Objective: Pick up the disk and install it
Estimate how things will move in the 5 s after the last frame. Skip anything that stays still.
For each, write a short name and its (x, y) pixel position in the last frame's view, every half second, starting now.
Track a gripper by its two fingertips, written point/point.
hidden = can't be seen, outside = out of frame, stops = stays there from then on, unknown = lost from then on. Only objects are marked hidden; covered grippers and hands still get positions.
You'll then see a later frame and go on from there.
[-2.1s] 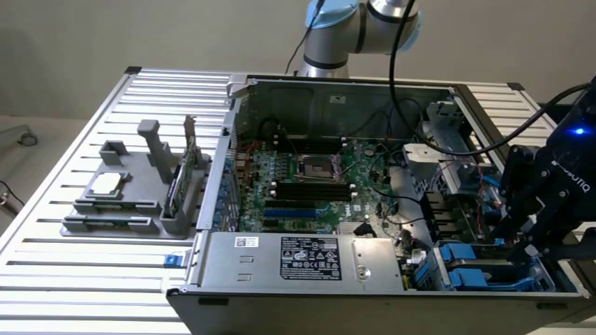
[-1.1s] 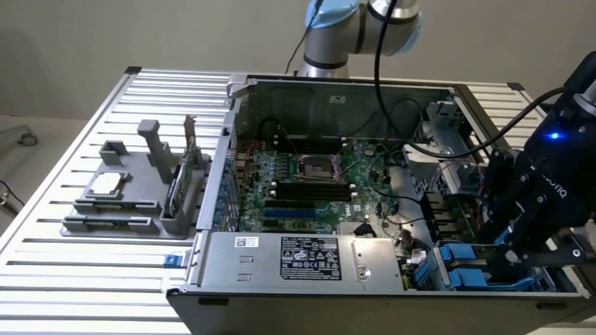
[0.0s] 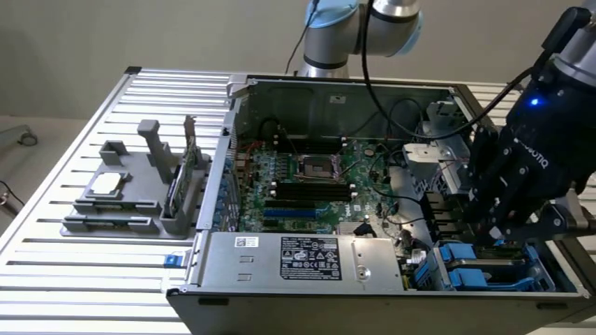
gripper: (478, 247)/(467, 226) (476, 230)/(465, 211) (476, 227)/(465, 208) (482, 228)/(471, 208) (484, 229)/(473, 210) (488, 230)/(477, 210) (491, 231)/(480, 212) stops

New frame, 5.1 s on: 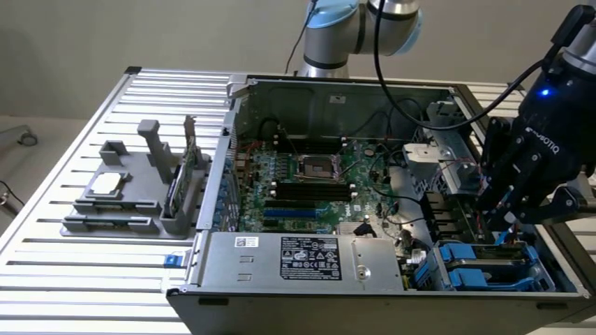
gripper: (493, 232)/(481, 213) (493, 232)/(481, 214) (489, 227)/(485, 220) (488, 226)/(485, 221) (487, 227)/(485, 222) (487, 228)/(484, 223) (486, 230)/(483, 225) (486, 233)/(484, 229) (486, 237)/(484, 233) (486, 241)/(484, 236) (486, 243)/(484, 239)

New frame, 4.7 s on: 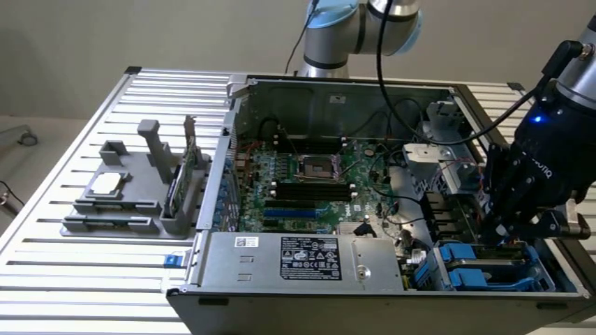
gripper: (486, 242)/(484, 238) (486, 244)/(484, 239) (487, 246)/(485, 241) (488, 249)/(485, 244) (487, 251)/(485, 247) (487, 252)/(485, 248) (489, 256)/(484, 244) (495, 259)/(486, 239) (483, 264)/(474, 243) (472, 259)/(466, 245) (471, 247)/(471, 247)

